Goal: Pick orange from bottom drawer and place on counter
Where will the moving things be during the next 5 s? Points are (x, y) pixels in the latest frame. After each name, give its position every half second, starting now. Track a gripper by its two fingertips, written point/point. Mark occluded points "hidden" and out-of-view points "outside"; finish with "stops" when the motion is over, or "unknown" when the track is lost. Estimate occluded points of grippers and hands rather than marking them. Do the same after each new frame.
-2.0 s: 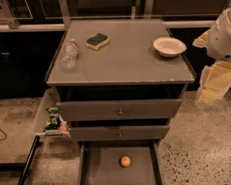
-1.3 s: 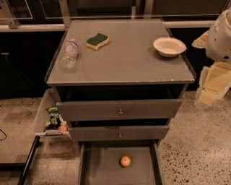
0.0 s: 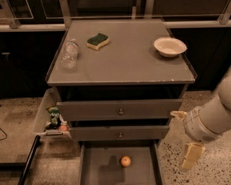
white gripper with yellow fingers: (171, 113)/(183, 171) (169, 115)/(180, 172) (167, 120)/(174, 173) (163, 127)/(167, 175) (160, 134)/(160, 177) (159, 136)/(158, 178) (156, 141)/(155, 180) (148, 144)/(152, 183) (142, 146)/(152, 183) (141, 146)/(150, 182) (138, 147)/(143, 181)

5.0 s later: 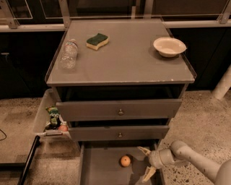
orange: (125, 161) (125, 161) (125, 161) (125, 161) (125, 161) (125, 162) (125, 164) (125, 164) (126, 164) (128, 163) (133, 159)
white gripper with yellow fingers: (138, 147)/(143, 181) (136, 148)/(139, 180) (134, 148)/(135, 179) (131, 149)/(132, 179) (128, 149)/(128, 179) (126, 151)/(125, 177) (123, 157)/(122, 170) (123, 157)/(122, 170) (124, 157)/(124, 170) (126, 156)/(127, 169) (130, 152)/(132, 166)

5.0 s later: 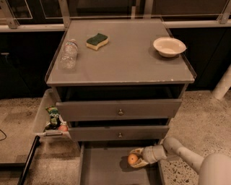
orange: (133, 159) (138, 156) (141, 152) (141, 152) (143, 147) (146, 139) (151, 130) (151, 127) (152, 113) (153, 91) (153, 69)
white gripper with yellow fingers: (130, 152)/(132, 166) (135, 148)/(137, 163) (138, 145)/(140, 160) (137, 145)/(140, 161) (139, 139)/(142, 156) (141, 130)/(146, 149) (144, 121)/(149, 141) (144, 118)/(150, 138) (145, 104)/(151, 125) (145, 81)/(153, 102) (146, 59)/(155, 81)

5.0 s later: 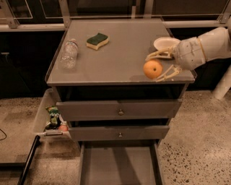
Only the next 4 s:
orange: (153, 69) (155, 61) (151, 55) (144, 51) (137, 48) (138, 51) (139, 55) stops
white gripper with yellow fingers: (146, 59)/(155, 81) (148, 51)/(157, 72) (145, 45)/(152, 67) (138, 41)/(144, 62) (132, 37)/(135, 57) (134, 42)/(135, 60) (135, 46)/(136, 63) stops

